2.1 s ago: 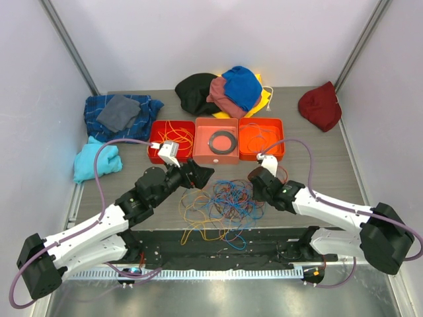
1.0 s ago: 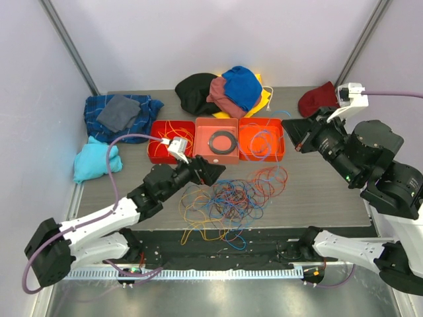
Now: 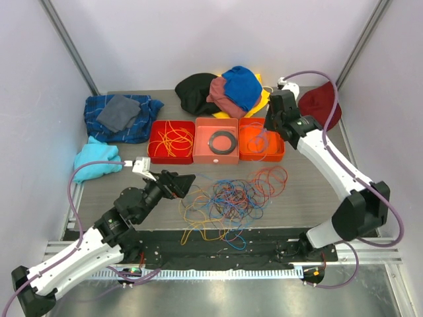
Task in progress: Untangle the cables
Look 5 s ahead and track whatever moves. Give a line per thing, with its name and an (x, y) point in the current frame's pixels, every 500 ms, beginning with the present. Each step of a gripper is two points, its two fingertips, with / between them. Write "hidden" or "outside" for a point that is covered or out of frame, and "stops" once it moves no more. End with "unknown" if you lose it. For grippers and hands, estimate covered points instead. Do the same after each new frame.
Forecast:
blue cable: (235, 198) (235, 198) (235, 198) (235, 198) (235, 198) (235, 198) (235, 198) (238, 191) (257, 134) (260, 137) (258, 138)
robot's left gripper: (178, 173)/(194, 175) (179, 175)/(196, 176) (179, 175)/(196, 176) (183, 177)/(201, 178) (187, 178)/(204, 178) (189, 179)/(206, 179) (188, 178)/(205, 179) (188, 178)/(205, 178) (187, 177)/(204, 177) (185, 177)/(201, 177) (176, 176)/(193, 177)
robot's right gripper: (270, 122)/(271, 122) (268, 120)/(268, 120) (268, 121)/(269, 121) (265, 126)/(281, 129) (259, 179)/(272, 178) (259, 186)/(271, 186) (265, 184)/(266, 184) (262, 156)/(262, 156) (286, 96)/(286, 96) (289, 96)/(289, 96) (278, 103)/(278, 103)

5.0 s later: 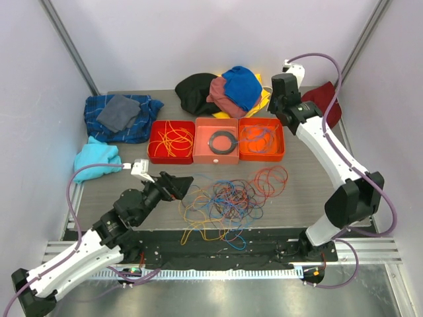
robot's left gripper: (176, 176)/(192, 177) (173, 178)/(190, 178) (174, 179)/(192, 179) (163, 161)/(183, 159) (167, 166)/(189, 163) (168, 170)/(188, 167) (167, 170)/(187, 167) (167, 170)/(188, 168) (169, 172)/(190, 170) (169, 174)/(190, 171) (166, 174)/(186, 171)
robot's right gripper: (278, 104)/(278, 104) (277, 110)/(277, 110) (270, 121)/(282, 123) (244, 157)/(254, 156) (225, 196)/(234, 193) (227, 196)/(234, 192) (228, 187)/(228, 187) (223, 180)/(229, 178) (229, 195)/(239, 190) (224, 199)/(233, 193) (216, 190)/(223, 186)

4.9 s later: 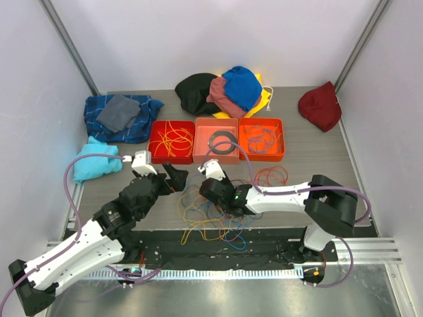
blue cable: (223, 199) (223, 199) (223, 199) (223, 199) (223, 199) (223, 194) (229, 152) (251, 137) (259, 139) stops
robot's left gripper: (166, 174)/(187, 171) (167, 175)/(187, 172) (170, 176)/(190, 173) (169, 176)/(189, 173) (169, 176)/(189, 173) (169, 176)/(190, 173) (177, 175)/(197, 173) (180, 174)/(199, 172) (173, 174)/(191, 173) (171, 178)/(190, 176) (174, 180)/(193, 178)
robot's right gripper: (216, 191)/(225, 186) (223, 191)/(232, 186) (228, 197)/(238, 193) (220, 195)/(230, 189) (217, 188)/(226, 183) (222, 175)/(222, 175) (239, 132)/(239, 132) (274, 112)/(275, 112) (269, 117)/(269, 117) (260, 123)/(274, 125) (223, 162)/(235, 159)

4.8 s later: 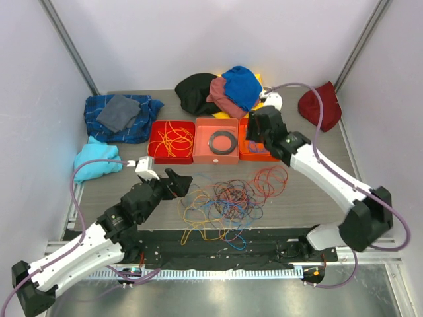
blue cable: (229, 222) (229, 222) (229, 222) (229, 222) (229, 222) (229, 222) (229, 222) (228, 206) (227, 165) (243, 142) (257, 138)
robot's left gripper: (172, 179)/(191, 177) (171, 180)/(190, 176) (170, 180)/(189, 176) (170, 180)/(189, 176) (172, 181)/(192, 177) (178, 181)/(197, 177) (179, 181)/(198, 178) (179, 181)/(198, 177) (180, 173)/(199, 171) (183, 170)/(202, 169) (177, 173)/(195, 172)
robot's right gripper: (249, 131)/(263, 131) (219, 187)/(229, 183) (213, 199)/(223, 194) (218, 203)/(227, 198) (231, 193)/(241, 189) (241, 213)/(250, 210) (246, 220)/(251, 218) (243, 198)/(243, 198) (244, 140)/(245, 140) (259, 112)/(259, 112) (267, 104)/(268, 104)

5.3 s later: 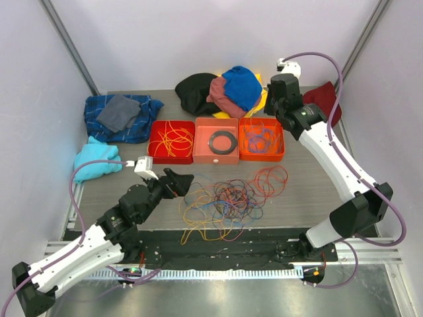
robot's left gripper: (174, 176)/(192, 175) (173, 177)/(191, 176) (173, 178)/(191, 176) (177, 181)/(196, 179) (182, 176)/(203, 173) (177, 177)/(198, 174) (172, 181)/(193, 177) stops
robot's right gripper: (271, 103)/(271, 103) (269, 117)/(269, 117) (262, 120)/(275, 122) (250, 179)/(260, 178) (238, 201)/(248, 199) (226, 199)/(234, 196) (220, 200)/(227, 197) (220, 202)/(226, 199) (217, 201)/(226, 197) (221, 209)/(229, 205) (224, 206)/(225, 205)

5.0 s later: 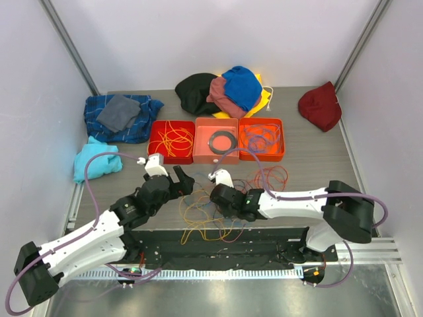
blue cable: (214, 201) (221, 190) (239, 161) (257, 138) (264, 133) (261, 136) stops
robot's left gripper: (173, 183)/(193, 179) (173, 183)/(193, 179) (183, 175)/(201, 172) (194, 174)/(211, 173) (191, 176)/(207, 174) (170, 178)/(186, 176) (166, 182)/(183, 179) (167, 183)/(184, 180) (168, 183)/(185, 180) (197, 184)/(218, 188) (243, 207)/(254, 216)
robot's right gripper: (224, 206)/(225, 205) (228, 173)/(228, 173) (245, 154)/(246, 154) (283, 109)/(284, 109) (293, 100)/(293, 100) (272, 103)/(272, 103) (272, 100)/(273, 100) (269, 122)/(270, 122) (264, 121)/(278, 123) (277, 147)/(290, 150) (282, 154)/(294, 157)

